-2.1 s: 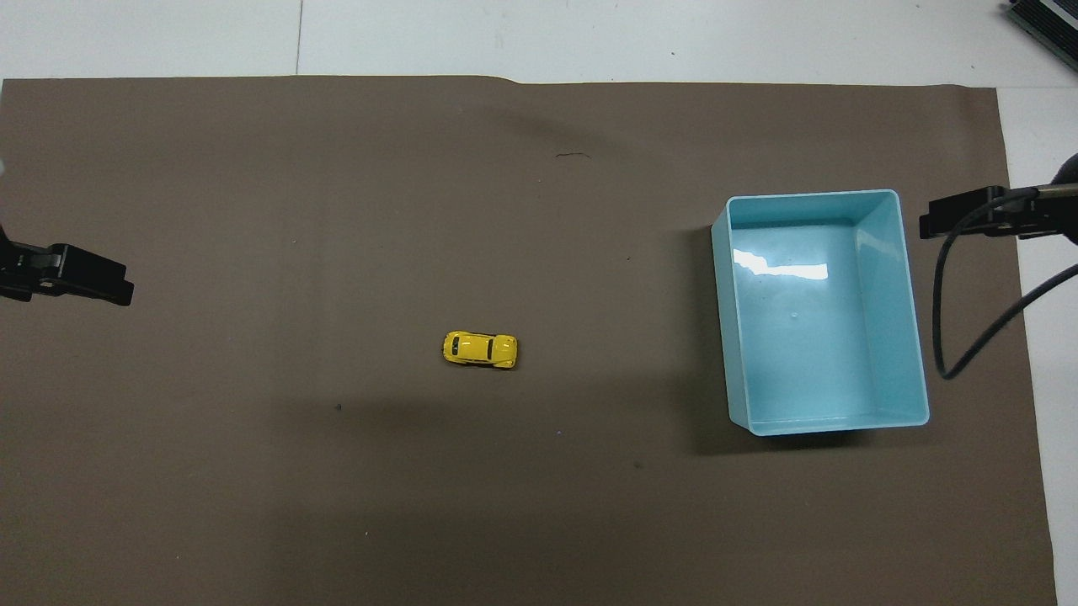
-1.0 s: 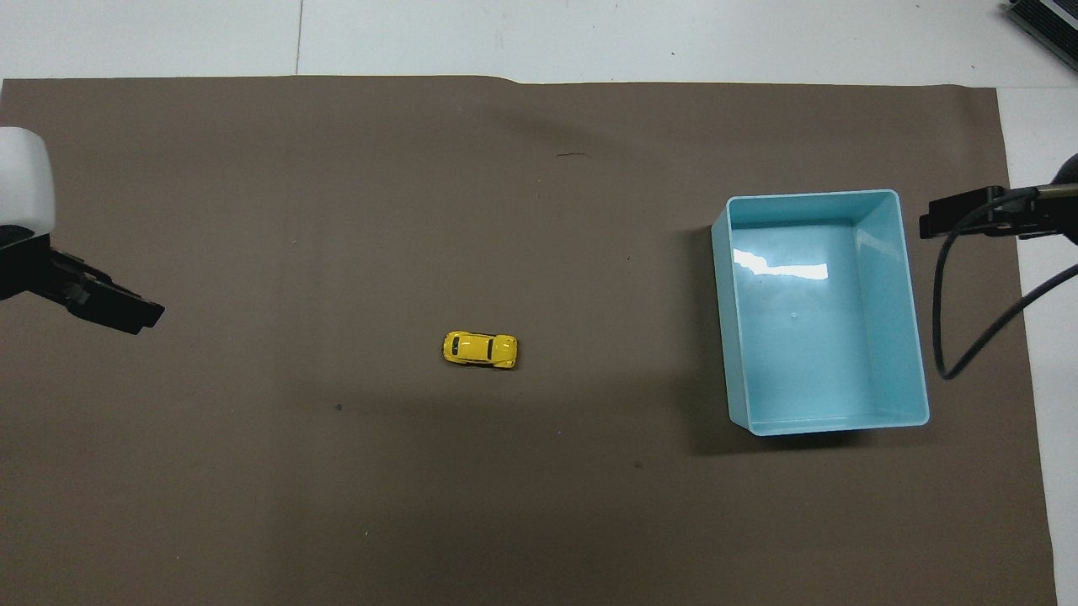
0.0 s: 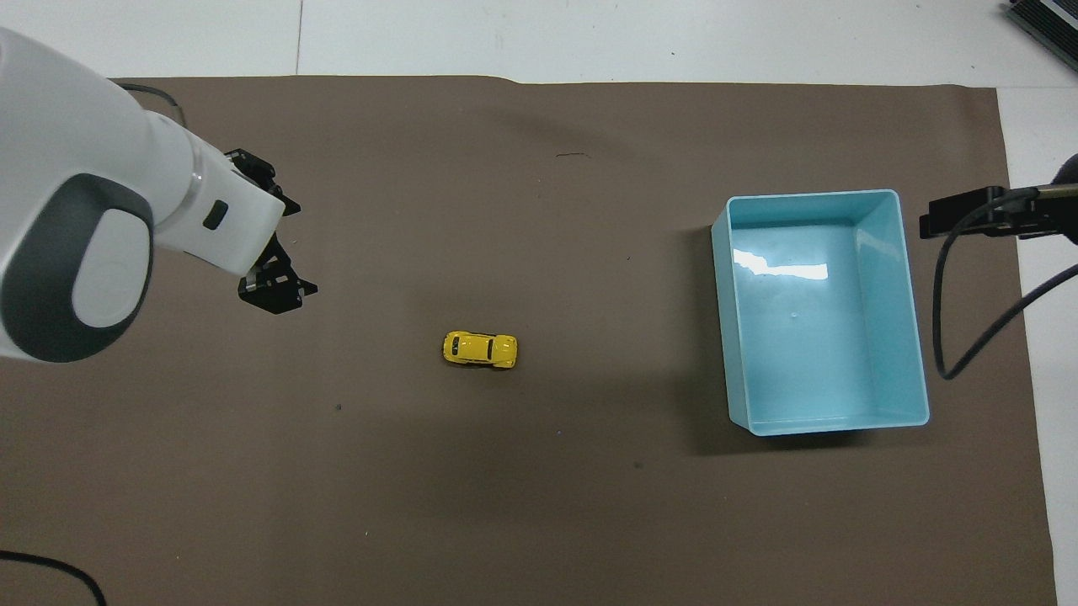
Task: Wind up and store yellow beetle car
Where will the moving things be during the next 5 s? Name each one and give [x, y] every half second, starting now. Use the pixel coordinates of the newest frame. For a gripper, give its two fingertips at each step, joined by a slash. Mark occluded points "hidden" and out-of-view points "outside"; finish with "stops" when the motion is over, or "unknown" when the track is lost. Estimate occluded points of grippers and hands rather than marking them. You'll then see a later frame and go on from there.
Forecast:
yellow beetle toy car: [480, 350] [480, 350] [480, 350] [480, 350] [480, 350] [479, 352] [468, 350] [434, 347] [394, 343] [365, 340] [368, 340]
robot's left gripper: [310, 287]/[295, 213] [412, 316]/[411, 249] [459, 356]/[462, 294] [473, 378]/[473, 317] [479, 382]/[478, 328] [477, 364]/[476, 339] [468, 361]/[466, 336] [433, 357]/[432, 333] [387, 352]/[387, 327] [357, 347]/[356, 322] [337, 374]/[336, 321]
robot's right gripper: [1021, 226]/[928, 227] [1021, 226]/[928, 227] [1022, 230]/[928, 231] [1022, 230]/[929, 231] [1022, 230]/[929, 231] [1016, 236]/[923, 237] [1014, 238]/[921, 243] [1013, 241]/[921, 249] stops

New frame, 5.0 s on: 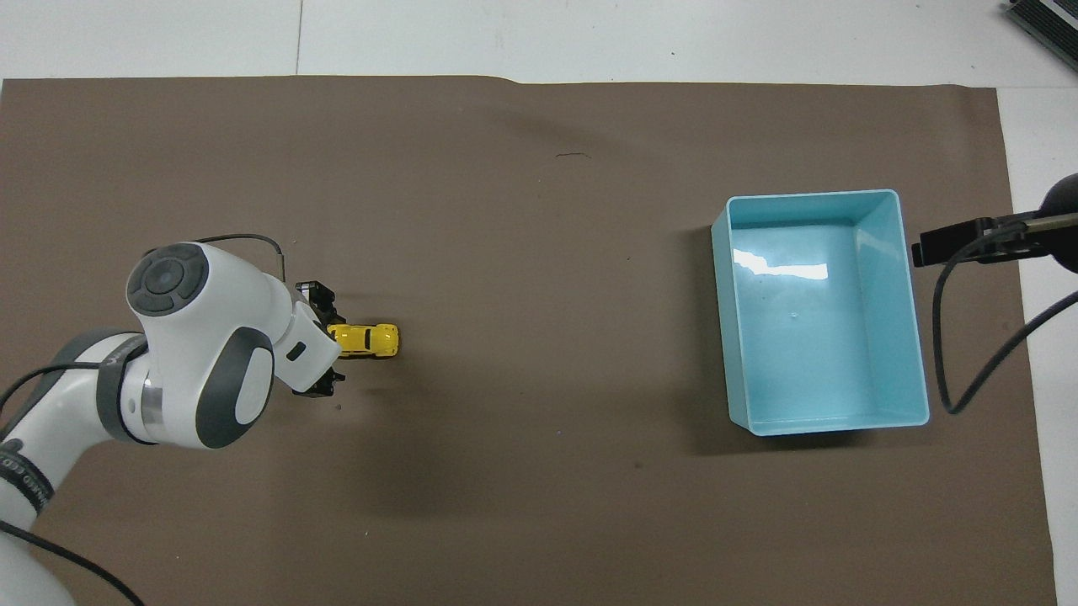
yellow beetle toy car: [362, 340] [503, 337] [667, 331] [683, 328] stops
robot's left gripper: [338, 373]/[338, 323] [306, 342]/[269, 286] [274, 299]/[202, 282] [185, 289]/[100, 294] [142, 298]/[51, 306] [143, 289]/[52, 297] [143, 286]/[52, 288] [133, 285]/[42, 288] stops
robot's right gripper: [1013, 247]/[921, 255] [1012, 252]/[920, 260] [1012, 251]/[921, 262] [1009, 252]/[920, 274] [963, 255]/[901, 318] [898, 259]/[865, 338] [808, 258]/[794, 335] [747, 264]/[739, 335] [729, 271]/[722, 338] [709, 282]/[704, 344] [697, 289]/[693, 348]

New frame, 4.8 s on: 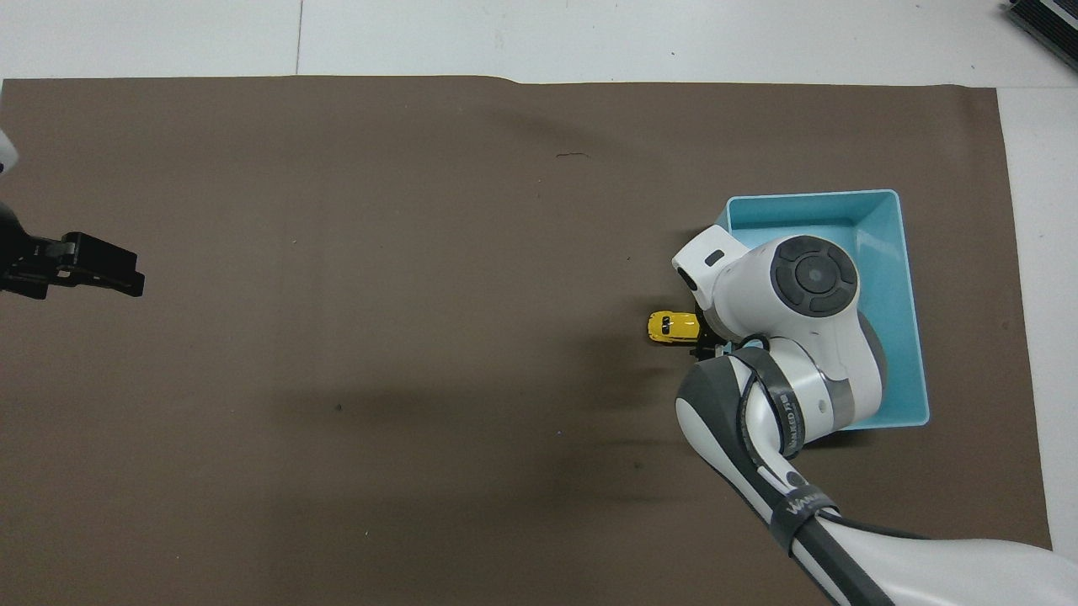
yellow beetle toy car: [686, 328] [686, 328] [685, 328] [683, 324] [676, 310] [687, 304] [731, 300] [792, 303] [806, 321] [814, 333] [809, 338]
robot's right gripper: [702, 289]/[698, 349] [689, 293]/[687, 352] [688, 310]/[687, 344] [684, 310]/[684, 337] [672, 293]/[672, 321] [690, 286]/[689, 316] [728, 282]/[728, 313] [808, 281]/[811, 312] [826, 309]/[830, 340] [817, 316]/[821, 345] [811, 321]/[816, 350]

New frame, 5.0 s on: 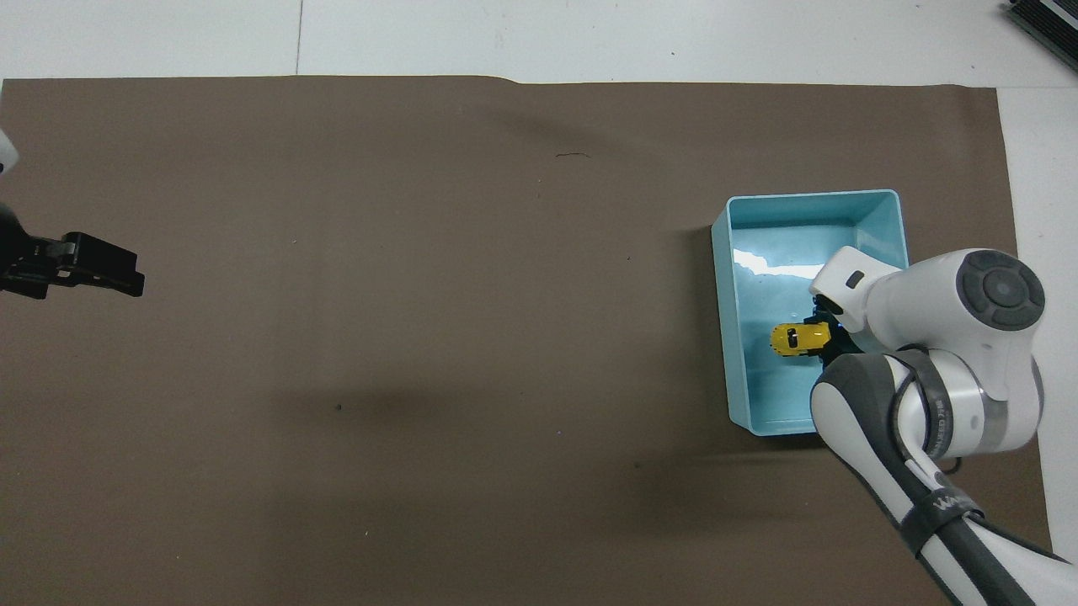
robot's right gripper: [811, 322]/[815, 350] [810, 320]/[813, 348] [803, 315]/[807, 348] [809, 288]/[812, 349] [850, 262]/[836, 329] [891, 250]/[862, 316] [951, 232]/[891, 289] [973, 230]/[896, 275] [977, 247]/[887, 259] [995, 255]/[903, 259] [1023, 256]/[931, 257]

